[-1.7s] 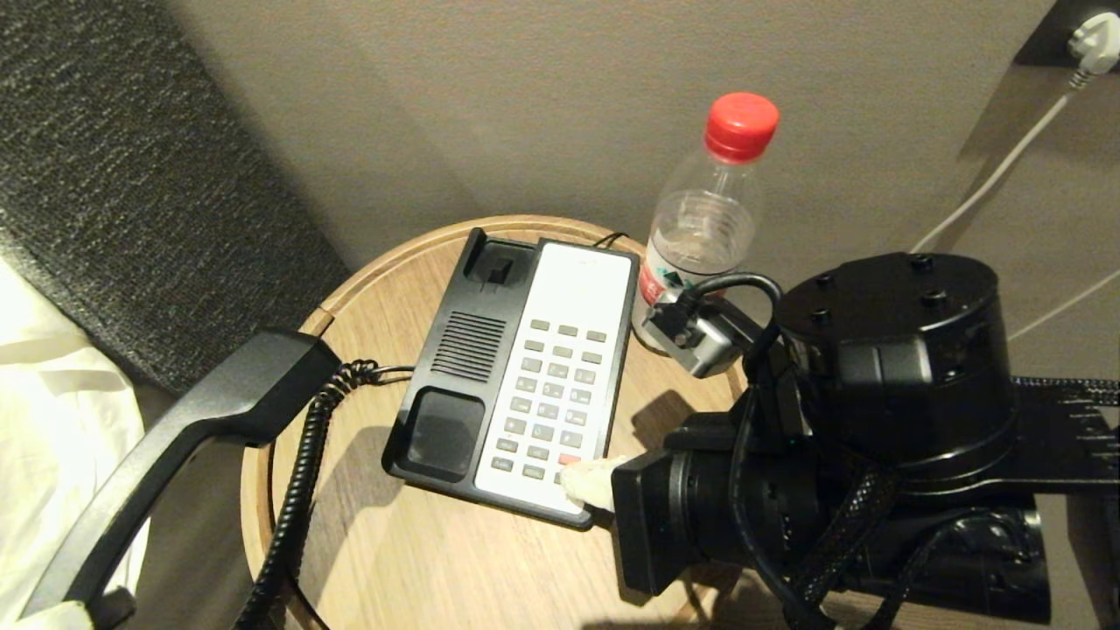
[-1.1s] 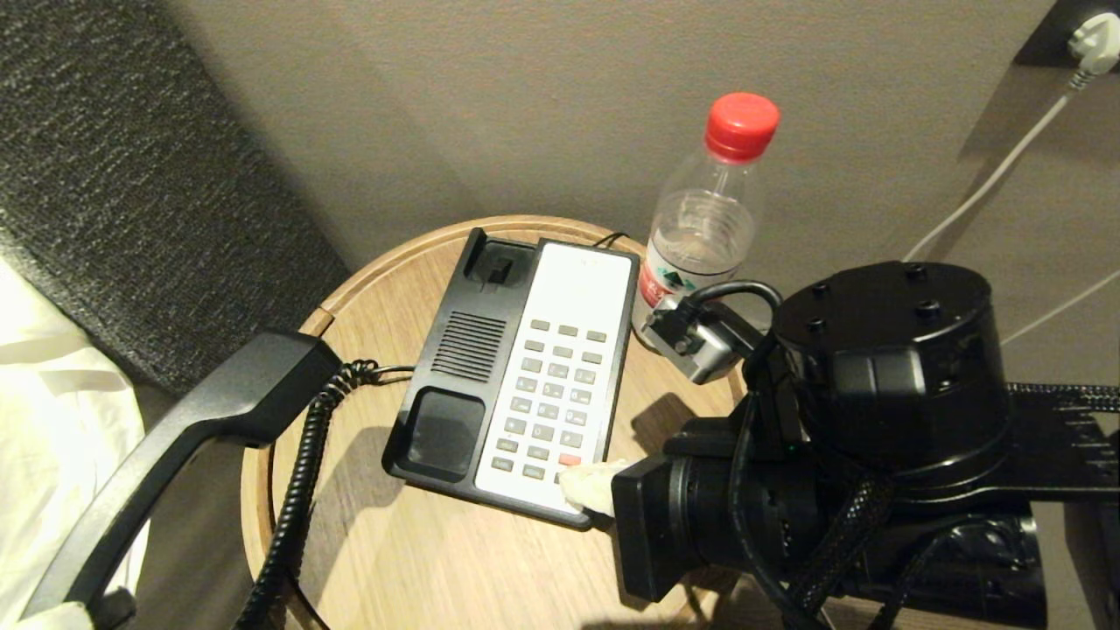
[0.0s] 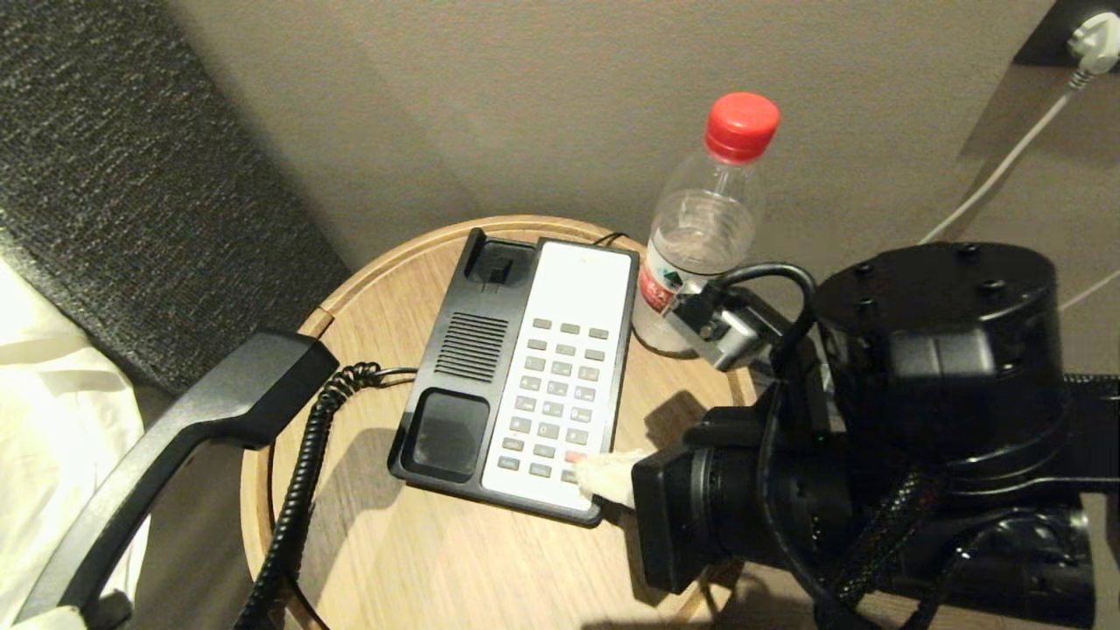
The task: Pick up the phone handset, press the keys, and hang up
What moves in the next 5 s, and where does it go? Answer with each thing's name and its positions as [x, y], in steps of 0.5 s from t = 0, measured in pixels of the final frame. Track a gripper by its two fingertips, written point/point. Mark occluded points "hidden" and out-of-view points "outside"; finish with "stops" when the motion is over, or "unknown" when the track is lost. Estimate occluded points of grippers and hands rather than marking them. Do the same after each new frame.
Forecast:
black phone handset: [152, 486] [156, 495] [157, 495] [157, 495] [160, 496] [161, 497] [158, 496] [177, 490] [220, 477] [289, 416] [398, 279]
robot's left gripper: [130, 597]/[87, 613] [137, 602]/[97, 618] [136, 606]/[94, 624] [137, 605]/[95, 624] [141, 605]/[101, 624] [143, 606]/[103, 626] [138, 605]/[97, 625] [142, 609]/[102, 628] [153, 599]/[121, 625] [265, 415]/[285, 428] [367, 283]/[406, 286]
robot's right gripper: [580, 477]/[582, 476] [624, 457]/[626, 456] [620, 478]/[623, 477] [583, 475]/[586, 474] [565, 474]/[567, 472] [566, 481]/[568, 479] [572, 477]/[574, 476] [591, 467]/[594, 465] [629, 463]/[632, 462] [718, 465]/[720, 464] [776, 455]/[778, 454]

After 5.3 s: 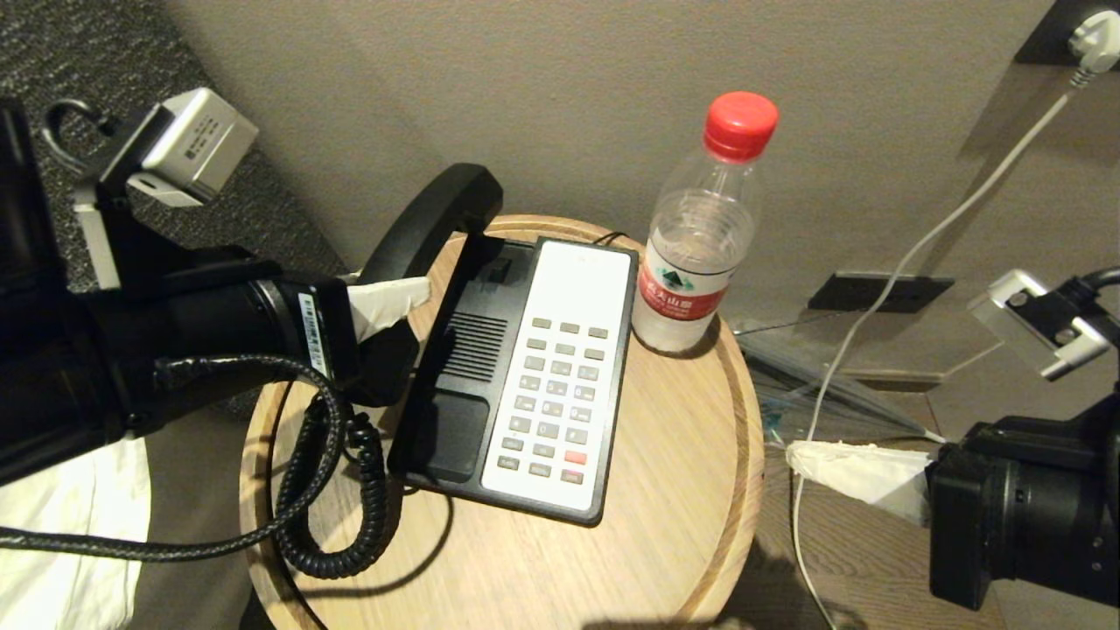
black phone handset: [417, 282] [413, 272] [432, 315] [426, 335] [439, 326] [445, 331] [452, 337] [458, 343] [463, 341] [469, 340] [473, 341]
robot's left gripper: [386, 285]/[426, 290] [387, 274]/[428, 278] [397, 312]/[439, 320] [390, 342]/[431, 353] [403, 326]/[444, 336] [419, 340]/[460, 352] [427, 347]/[468, 358] [425, 342]/[466, 352] [433, 348]/[474, 359] [442, 343]/[484, 353] [447, 359]/[487, 367]
robot's right gripper: [795, 462]/[796, 461] [807, 484]/[809, 483] [814, 494]/[815, 493] [815, 497]/[817, 495] [819, 499]/[821, 497] [821, 495]/[823, 494] [825, 504]/[827, 503] [831, 514]/[832, 512] [832, 515]/[833, 514] stops

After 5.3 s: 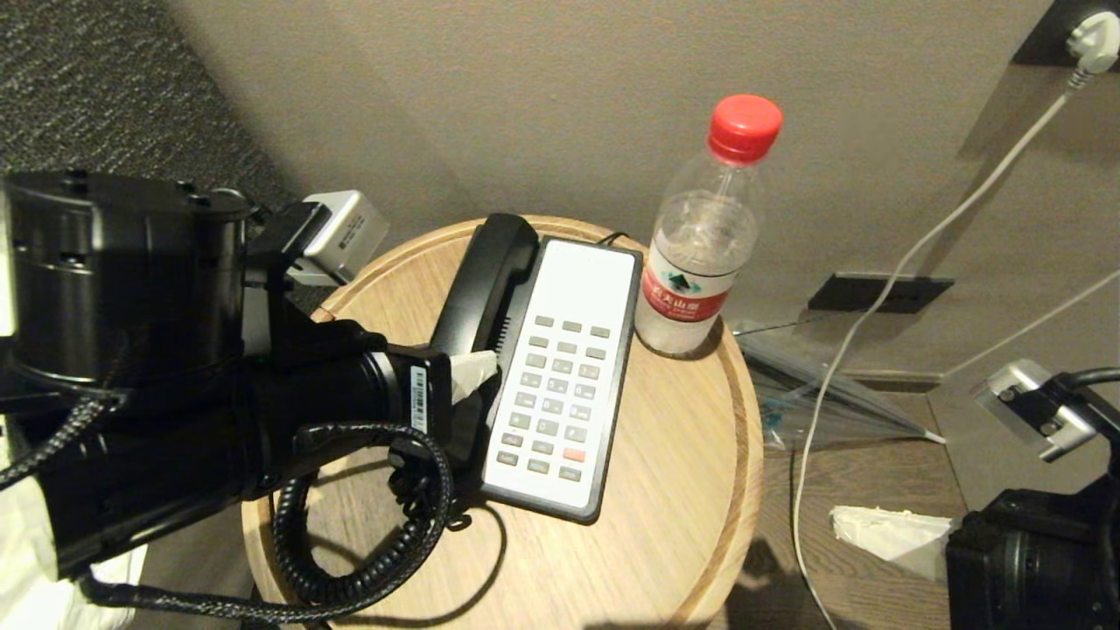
robot's left gripper: [450, 358]/[491, 364] [429, 349]/[500, 359] [383, 307]/[479, 310] [288, 330]/[334, 317] [210, 437]/[211, 435] [194, 470]/[195, 469] [205, 487]/[206, 486] [212, 497]/[213, 496] [219, 506]/[221, 505] [221, 510]/[223, 509] [226, 515]/[227, 514]
robot's right gripper: [836, 528]/[837, 526] [838, 533]/[839, 532] [841, 542]/[843, 541] [812, 490]/[814, 489] [701, 470]/[703, 469] [652, 473]/[654, 472] [619, 481]/[622, 479] [599, 481]/[601, 480] [579, 481]/[581, 479] [572, 487]/[574, 485] [567, 490]/[569, 489]

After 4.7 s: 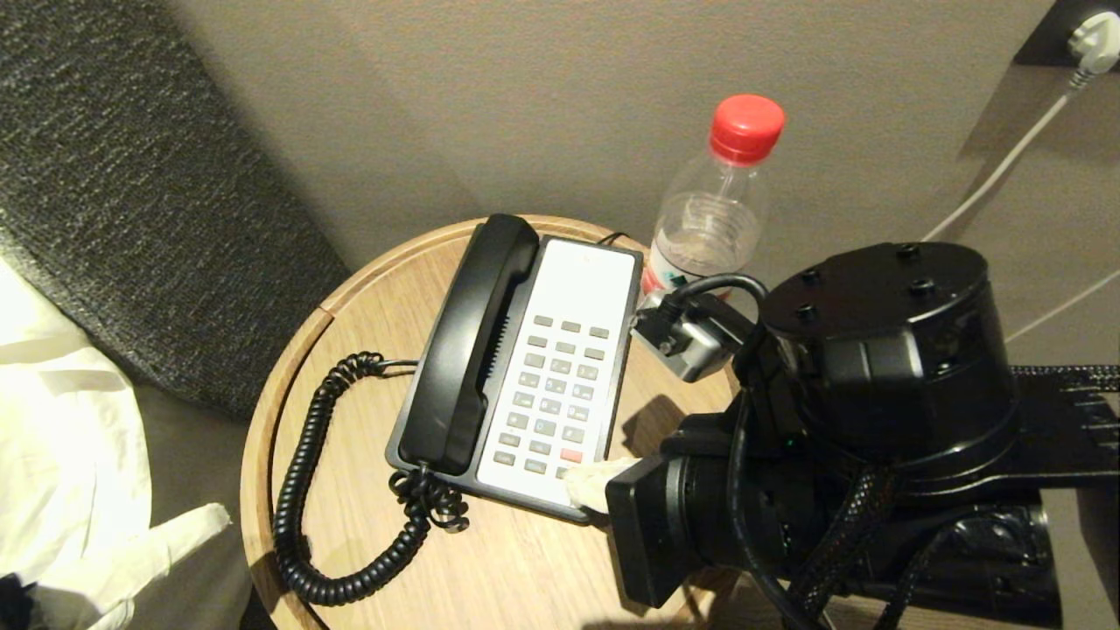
robot's right gripper: [569, 487]/[571, 486] [565, 491]/[567, 490] [560, 488]/[563, 487] [570, 478]/[572, 476] [568, 482]/[570, 481] [570, 475]/[572, 474] [574, 479]/[577, 478] [576, 467]/[578, 466] [572, 456]/[574, 455] [570, 465]/[572, 464] [569, 471]/[571, 469]

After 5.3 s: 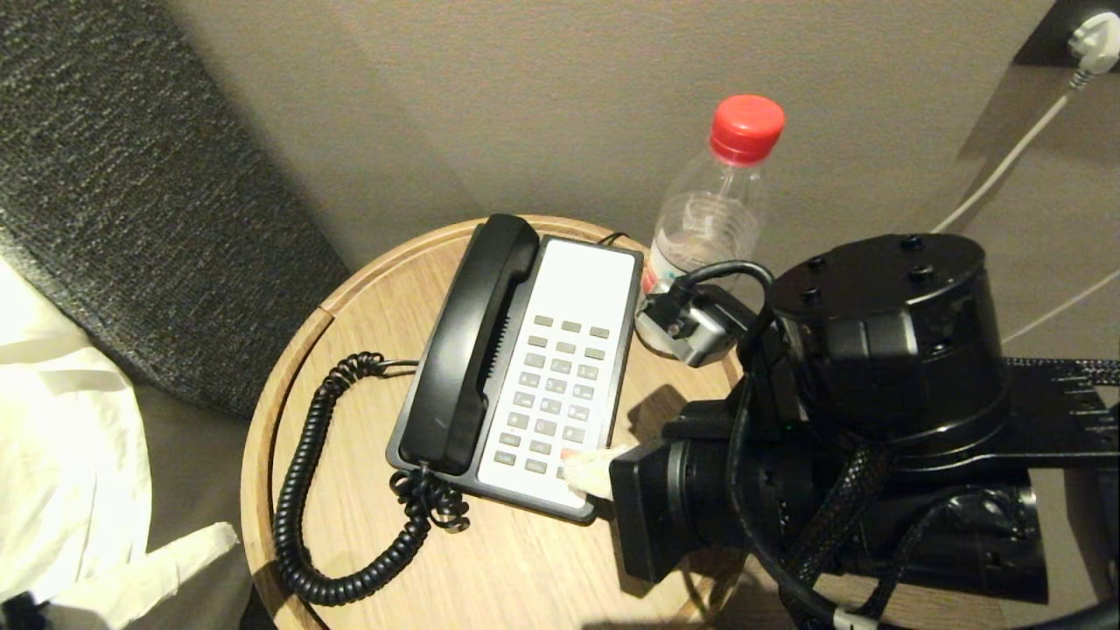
robot's left gripper: [232, 532]/[233, 532] [233, 535]/[235, 534] [233, 534]/[235, 534] [233, 535]/[235, 534] [234, 536]/[235, 535] [225, 525]/[227, 524] [138, 498]/[141, 496] [36, 596]/[40, 594] outside outside outside
robot's right gripper: [567, 475]/[570, 473] [566, 475]/[568, 473] [562, 477]/[565, 476] [563, 484]/[565, 482] [569, 471]/[572, 470] [587, 444]/[589, 443] [592, 435]/[595, 434] [606, 428]/[608, 427] [626, 431]/[628, 430] [645, 448]/[647, 447] [656, 448]/[658, 447]

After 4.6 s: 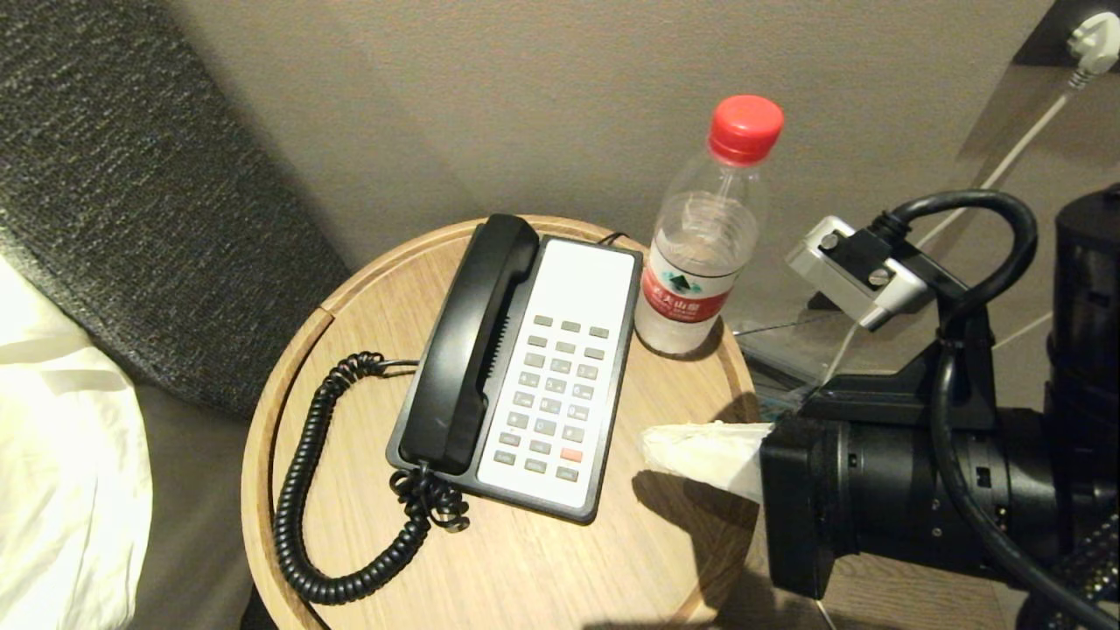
robot's right gripper: [645, 449]/[647, 448] [660, 452]/[662, 450] [755, 476]/[757, 474] [950, 485]/[950, 484] outside outside outside outside stops

